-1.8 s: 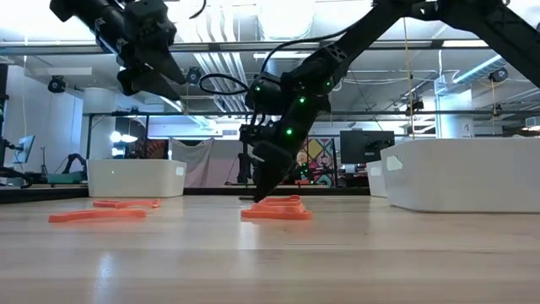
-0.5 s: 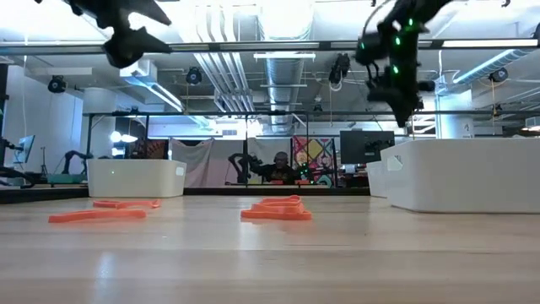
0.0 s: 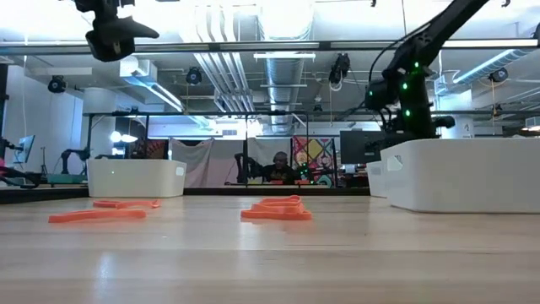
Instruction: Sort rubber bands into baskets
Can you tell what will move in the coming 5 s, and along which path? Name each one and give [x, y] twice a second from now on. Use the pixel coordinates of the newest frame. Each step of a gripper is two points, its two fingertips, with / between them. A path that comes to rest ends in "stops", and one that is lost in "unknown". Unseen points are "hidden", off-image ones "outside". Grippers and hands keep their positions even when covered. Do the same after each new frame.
robot's left gripper: [156, 32]/outside [165, 51]/[168, 17] [167, 53]/[165, 18] [140, 27]/outside [144, 17]/outside [142, 18]/outside [152, 40]/[137, 1] [166, 40]/outside [171, 30]/outside [170, 18]/outside outside
robot's right gripper: [426, 164]/[426, 163] [422, 171]/[426, 168] [407, 74]/[417, 81] outside outside outside outside outside outside outside outside

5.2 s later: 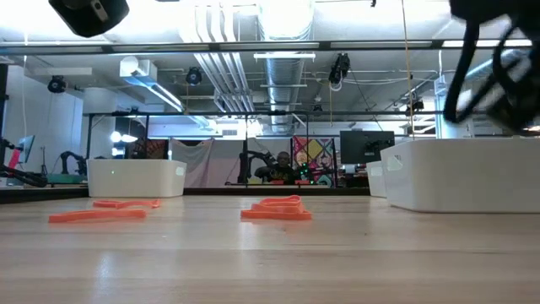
small black rubber band: hidden hidden hidden [492, 86] [402, 84] [408, 122] hidden hidden hidden hidden hidden
robot's right gripper: outside outside outside [509, 83]/[509, 83] [392, 76]/[392, 76] [405, 113]/[405, 113] [406, 162]/[406, 162] [390, 157]/[406, 158] [373, 77]/[388, 80] [349, 15]/[362, 24] outside

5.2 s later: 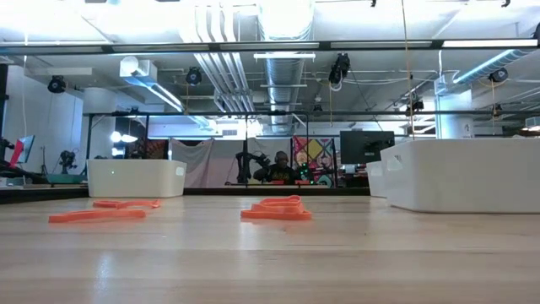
large black rubber band: hidden hidden [169, 139] [168, 139] [169, 139] [190, 130] [232, 111] [333, 108] hidden hidden hidden
robot's left gripper: outside [78, 92]/[78, 92] [193, 58]/[193, 58] [181, 51]/[181, 51] [182, 48]/[182, 48] [179, 43]/[175, 38] [102, 38]/[74, 13] [63, 53]/[36, 27] [91, 53]/[78, 39] [97, 58]/[95, 46] [124, 47]/[122, 32]
robot's right gripper: outside outside [258, 3]/[271, 33] [204, 49]/[226, 71] [200, 80]/[211, 89] [207, 69]/[207, 70] [245, 30]/[246, 30] [349, 79]/[350, 79] [392, 126]/[392, 125] [415, 169]/[415, 169] [393, 160]/[406, 157]

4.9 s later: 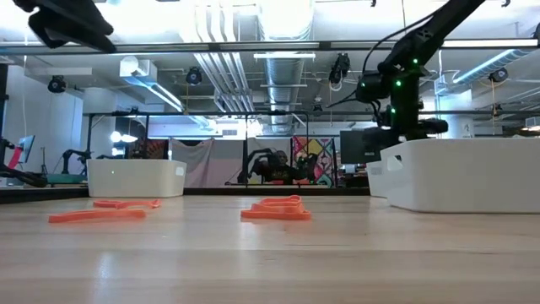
orange rubber band: [97, 215] [97, 215] [97, 215] [97, 215] [97, 215] [97, 215] [138, 156] [152, 134] hidden hidden hidden
robot's left gripper: [114, 49]/[112, 34] [151, 37]/[147, 24] [149, 42]/[144, 29] [159, 128]/[155, 120] [127, 183]/[110, 179] [103, 236]/[95, 242] [131, 182]/[131, 182] [176, 128]/[176, 128] [154, 161]/[154, 161] [144, 185]/[147, 186] [162, 135]/[176, 134]
robot's right gripper: [400, 165]/[410, 162] [359, 111]/[373, 110] [295, 44]/[305, 51] outside/[286, 10] outside outside outside [332, 3]/[336, 15] [344, 31]/[345, 41] [367, 24]/[366, 41] [363, 19]/[363, 38]

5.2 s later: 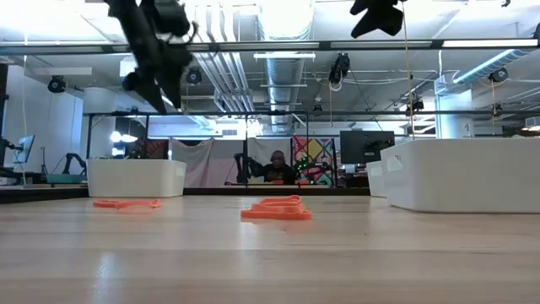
orange rubber band: [138, 203] [138, 203] [138, 203] [137, 203] [139, 196] [149, 163] hidden hidden hidden hidden hidden
robot's left gripper: [166, 114]/[178, 108] [153, 164]/[167, 158] [143, 202]/[165, 200] [144, 218]/[160, 221] [144, 219]/[145, 219] [166, 166]/[166, 166] [156, 136]/[156, 136] [147, 177]/[147, 177] [146, 161]/[158, 162] [146, 118]/[159, 110] [105, 161]/[96, 160]
robot's right gripper: [353, 15]/[354, 34] [351, 5]/[353, 26] [350, 3]/[355, 25] [349, 7]/[354, 28] [348, 6]/[355, 28] [332, 11]/[340, 30] [328, 17]/[333, 33] [328, 6]/[334, 28] [332, 2]/[332, 22] stops

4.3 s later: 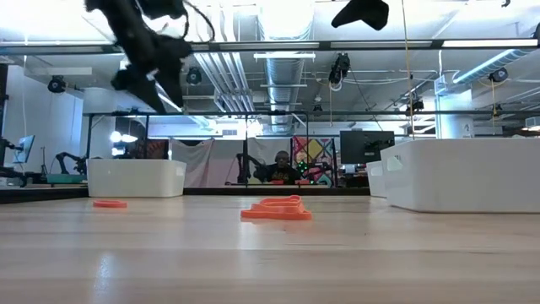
orange rubber band: [110, 203] [110, 203] [110, 203] [110, 203] [124, 190] [159, 155] [182, 117] hidden hidden hidden hidden
robot's left gripper: [164, 114]/[180, 108] [107, 148]/[105, 144] [125, 167]/[106, 172] [128, 201]/[107, 211] [120, 209]/[114, 211] [172, 154]/[172, 154] [170, 124]/[170, 124] [154, 176]/[154, 176] [161, 144]/[174, 141] [200, 104]/[208, 95] [248, 171]/[260, 168]
robot's right gripper: [331, 1]/[333, 23] [331, 1]/[333, 23] [331, 1]/[333, 23] [331, 1]/[333, 23] [331, 1]/[333, 23] [331, 3]/[331, 22] [327, 7]/[314, 1] outside/[318, 5] outside/[320, 12] outside outside

